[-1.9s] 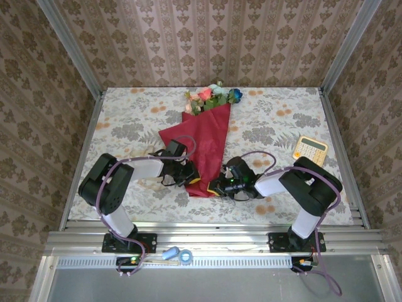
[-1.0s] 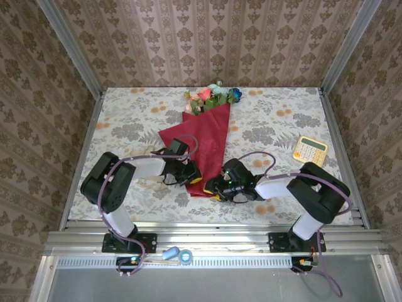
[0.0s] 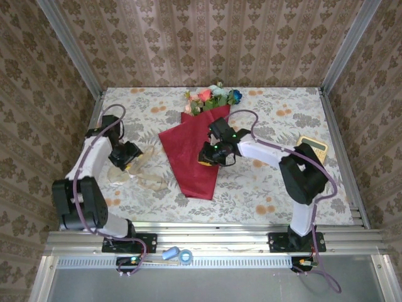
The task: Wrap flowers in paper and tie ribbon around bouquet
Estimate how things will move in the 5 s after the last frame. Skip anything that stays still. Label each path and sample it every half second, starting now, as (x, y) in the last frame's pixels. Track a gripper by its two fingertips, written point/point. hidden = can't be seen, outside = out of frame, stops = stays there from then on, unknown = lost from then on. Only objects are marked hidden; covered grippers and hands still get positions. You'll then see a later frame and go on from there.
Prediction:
cream ribbon: (137, 173) (137, 173) (138, 173) (161, 162) (181, 171) (181, 171) (181, 171) (180, 171) (178, 165) (183, 153) (200, 138)
robot's left gripper: (131, 165)/(140, 157) (146, 189)/(156, 182) (155, 183)/(156, 183) (198, 140)/(199, 140) (243, 146)/(254, 134) (164, 171)/(170, 161) (155, 199)/(159, 187) (158, 199)/(159, 191) (160, 192)/(160, 192) (144, 182)/(144, 181) (125, 163)/(126, 163)
robot's right gripper: (200, 161)/(202, 162) (191, 167)/(195, 168) (193, 166)/(197, 167) (225, 143)/(227, 144) (252, 155)/(256, 157) (206, 161)/(212, 165) (182, 168)/(187, 174) (182, 167)/(182, 167) (168, 140)/(168, 140) (215, 98)/(216, 98) (288, 87)/(288, 87)

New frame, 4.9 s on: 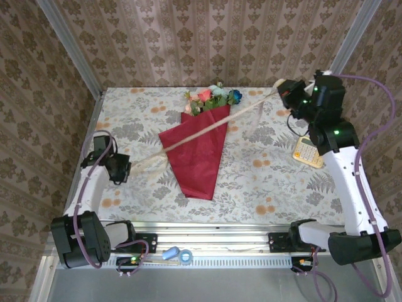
cream ribbon: (199, 135) (207, 154) (211, 161) (211, 161) (211, 164) (209, 168) (208, 171) (207, 174) (206, 180) (206, 187) (205, 190)
robot's left gripper: (129, 168)/(129, 168) (143, 173)/(144, 173) (154, 179)/(158, 165) (166, 162)/(166, 153) (166, 165)/(166, 165) (166, 172)/(166, 169) (169, 178)/(170, 166) (171, 179)/(171, 177) (174, 184)/(174, 184) (175, 205)/(175, 205) (173, 204)/(173, 204)
robot's right gripper: (279, 85)/(279, 85) (284, 127)/(284, 128) (267, 139)/(275, 151) (227, 150)/(233, 160) (225, 155)/(230, 165) (226, 161)/(230, 171) (227, 161)/(229, 171) (229, 169)/(231, 178) (232, 179)/(233, 180) (239, 187)/(245, 196) (215, 175)/(222, 181)

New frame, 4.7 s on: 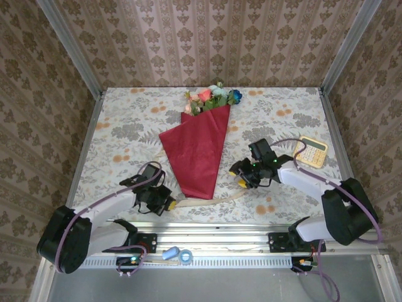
flower bouquet in red paper: (200, 142) (200, 141) (199, 141) (201, 134) (207, 134) (207, 145) (208, 148) stops
cream ribbon: (205, 190) (205, 190) (205, 190) (205, 190) (207, 182) (210, 167) (210, 167) (210, 166) (211, 163) (212, 159) (212, 159)
robot's left gripper: (173, 205)/(173, 204) (173, 204)/(173, 204) (174, 204)/(174, 203) (173, 203)/(174, 203) (175, 174)/(175, 173) (169, 156)/(169, 155) (165, 157)/(165, 156) (164, 158)/(164, 157) stops
robot's right gripper: (231, 174)/(238, 182) (209, 180)/(216, 185) (204, 181)/(209, 184) (203, 171)/(203, 171) (203, 163)/(203, 163) (209, 182)/(209, 182) (228, 169)/(236, 177) (242, 173)/(248, 181) (242, 175)/(244, 178) (239, 162)/(239, 162) (243, 150)/(247, 158)

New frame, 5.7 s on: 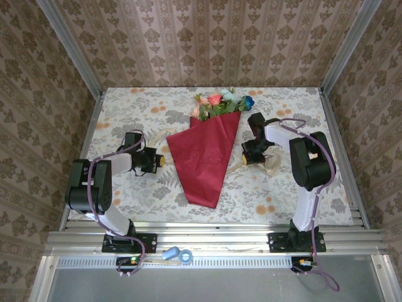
cream ribbon: (212, 158) (211, 154) (211, 150) (211, 150) (211, 150) (209, 151) (207, 152) (215, 150) (223, 146) stops
robot's left gripper: (163, 160)/(163, 160) (166, 154)/(166, 153) (146, 155)/(150, 144) (162, 129)/(169, 120) (170, 132)/(177, 128) (170, 135)/(170, 135) (135, 141)/(135, 140) (167, 129)/(168, 129) (219, 122)/(219, 121) (226, 132)/(233, 122) (213, 133)/(221, 124)
robot's right gripper: (246, 162)/(246, 162) (251, 139)/(251, 139) (251, 151)/(252, 155) (253, 143)/(257, 151) (255, 145)/(260, 153) (252, 146)/(256, 153) (245, 147)/(249, 153) (243, 147)/(248, 152) (254, 151)/(259, 156) (278, 155)/(285, 160) (289, 156)/(295, 161)

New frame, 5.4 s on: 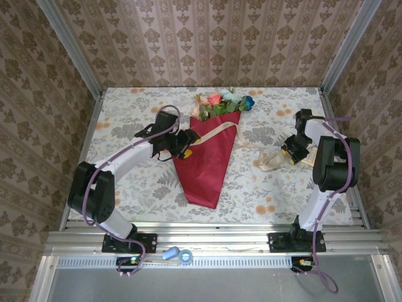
cream ribbon: (225, 144) (226, 144) (225, 143) (221, 140) (217, 137) (215, 135) (214, 139) (212, 143) (212, 148) stops
robot's left gripper: (192, 151)/(199, 141) (176, 160)/(182, 148) (176, 151)/(178, 142) (181, 146)/(181, 146) (182, 145)/(184, 140) (185, 152)/(187, 146) (188, 144)/(188, 144) (188, 146)/(188, 145) (188, 145)/(188, 144) (189, 143)/(190, 142) (179, 145)/(186, 139)
robot's right gripper: (286, 154)/(291, 161) (285, 158)/(285, 158) (290, 142)/(290, 142) (251, 122)/(251, 122) (203, 98)/(204, 98) (194, 85)/(194, 85) (194, 100)/(194, 100) (192, 137)/(192, 137) (195, 155)/(200, 155) (202, 138)/(211, 139) (217, 140)/(224, 142)

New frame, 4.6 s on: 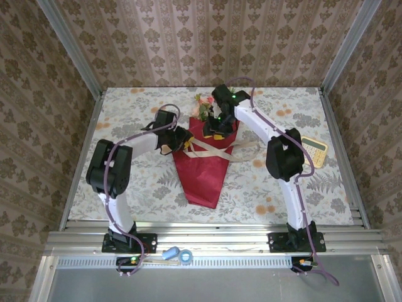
robot's left gripper: (190, 142)/(192, 138) (178, 144)/(182, 141) (174, 154)/(184, 154) (179, 158)/(184, 159) (180, 159)/(181, 159) (173, 157)/(179, 157) (172, 162)/(182, 163) (175, 160)/(180, 160) (175, 160)/(178, 160) (172, 160)/(177, 161) (174, 159)/(174, 159)
robot's right gripper: (206, 137)/(214, 138) (217, 139)/(223, 141) (215, 137)/(222, 140) (219, 139)/(227, 141) (229, 143)/(236, 148) (234, 143)/(234, 143) stops

